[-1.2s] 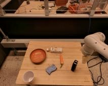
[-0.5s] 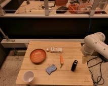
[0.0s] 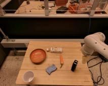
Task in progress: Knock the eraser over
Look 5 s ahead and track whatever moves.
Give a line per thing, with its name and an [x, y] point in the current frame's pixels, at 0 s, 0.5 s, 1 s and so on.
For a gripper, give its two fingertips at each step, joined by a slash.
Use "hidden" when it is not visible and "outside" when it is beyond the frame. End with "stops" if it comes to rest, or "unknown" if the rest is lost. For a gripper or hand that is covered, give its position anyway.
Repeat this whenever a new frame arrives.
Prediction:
black eraser with white stripes: [75, 66] [75, 66] [75, 66] [75, 66] [75, 66] [75, 66] [74, 66] [74, 65] [71, 64] [68, 63] [66, 65]
orange toy carrot: [62, 60] [62, 60] [62, 60] [62, 60] [62, 60] [62, 60] [62, 60] [62, 60] [60, 60] [55, 61] [56, 61]
robot's right gripper: [83, 63]/[79, 51] [82, 62]/[79, 53] [80, 59]/[80, 57] [81, 63]/[81, 62] [81, 65]/[80, 64] [79, 66]/[79, 65] [77, 66]/[77, 65] [76, 67]/[76, 66] [75, 66]/[74, 66] [72, 65]/[72, 64] [70, 64]/[69, 63]

